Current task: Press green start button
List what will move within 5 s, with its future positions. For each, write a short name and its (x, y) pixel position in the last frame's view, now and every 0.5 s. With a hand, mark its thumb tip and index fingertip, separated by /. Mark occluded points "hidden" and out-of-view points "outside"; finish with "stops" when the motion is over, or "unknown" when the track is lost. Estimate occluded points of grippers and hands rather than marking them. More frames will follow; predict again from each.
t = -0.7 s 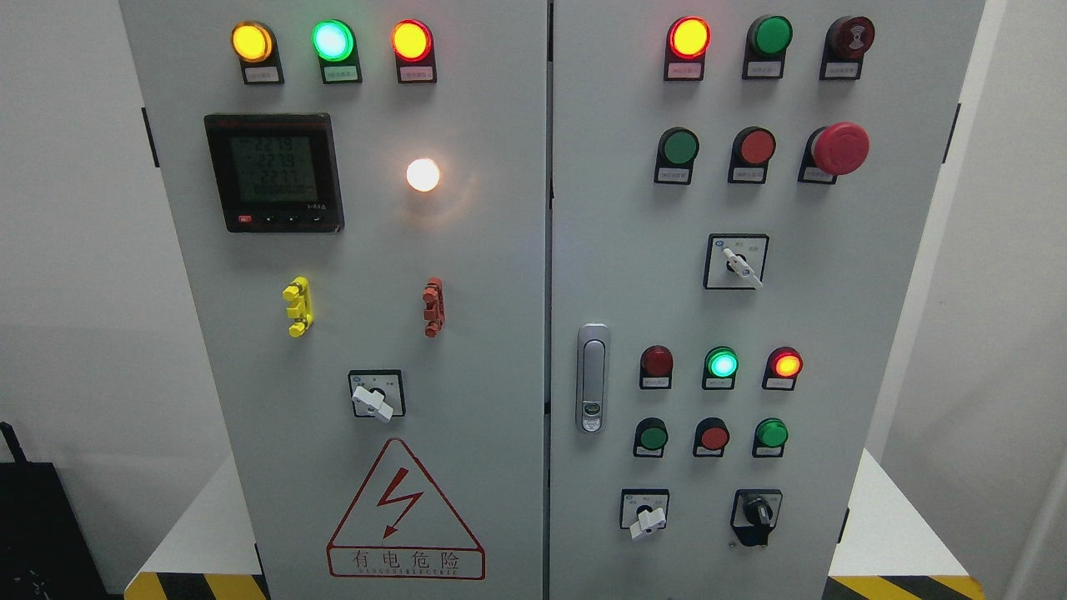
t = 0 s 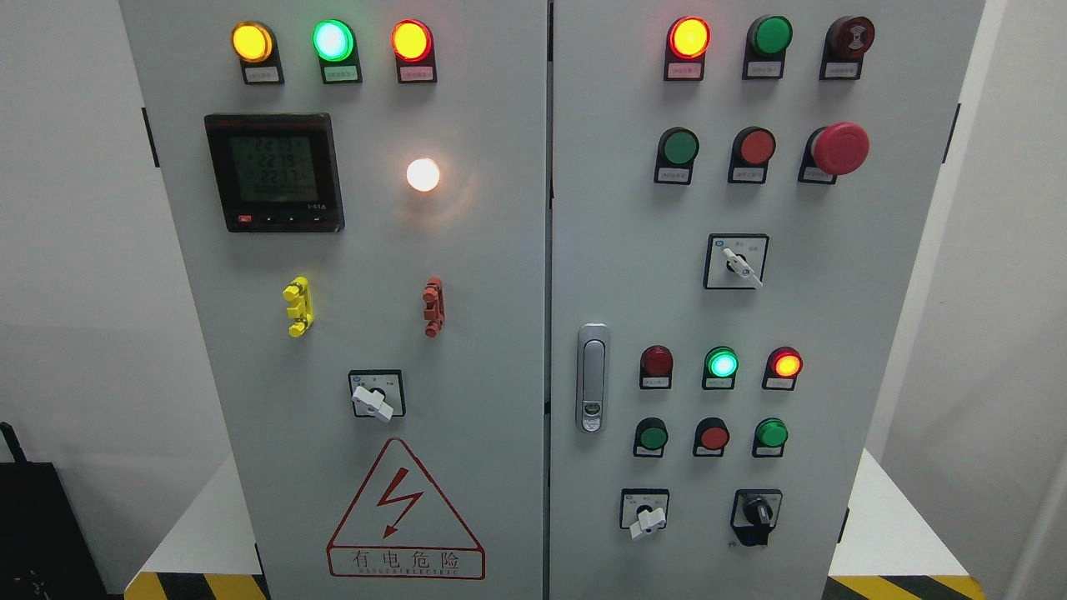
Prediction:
silver robot hand: outside outside (664, 598)/(690, 558) (664, 594)/(692, 538) (666, 587)/(695, 512) (667, 580)/(698, 487) (658, 565)/(686, 471) (647, 548)/(671, 457) (635, 532)/(655, 443) (628, 529)/(648, 439) (625, 525)/(647, 437)

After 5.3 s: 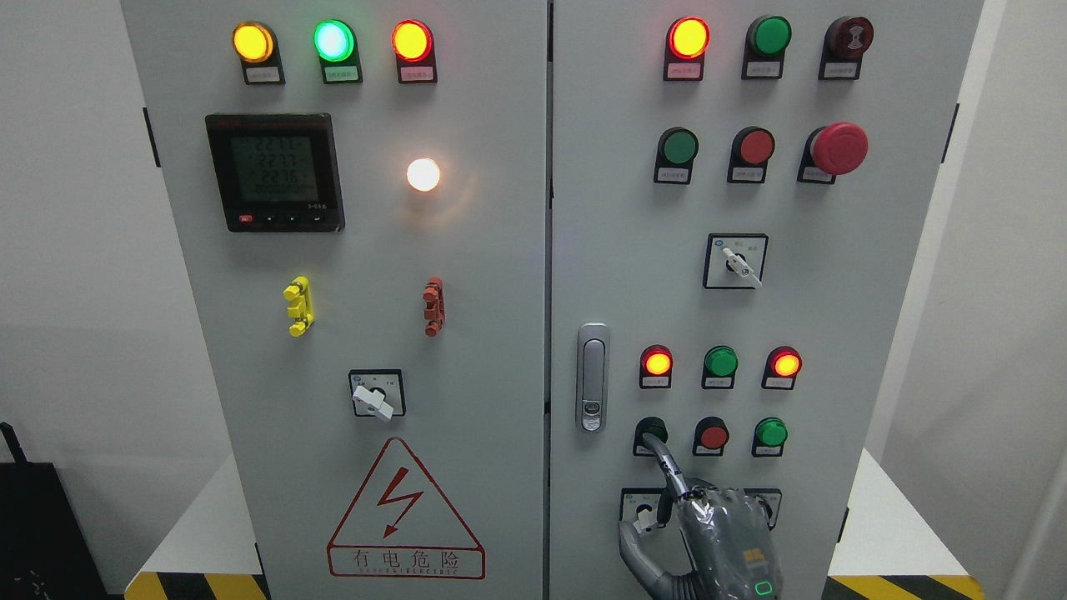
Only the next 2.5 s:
silver robot hand: (625, 525)/(647, 437) (629, 528)/(649, 440) (637, 532)/(657, 453) (644, 560)/(664, 474) (650, 588)/(672, 495) (660, 598)/(675, 500)

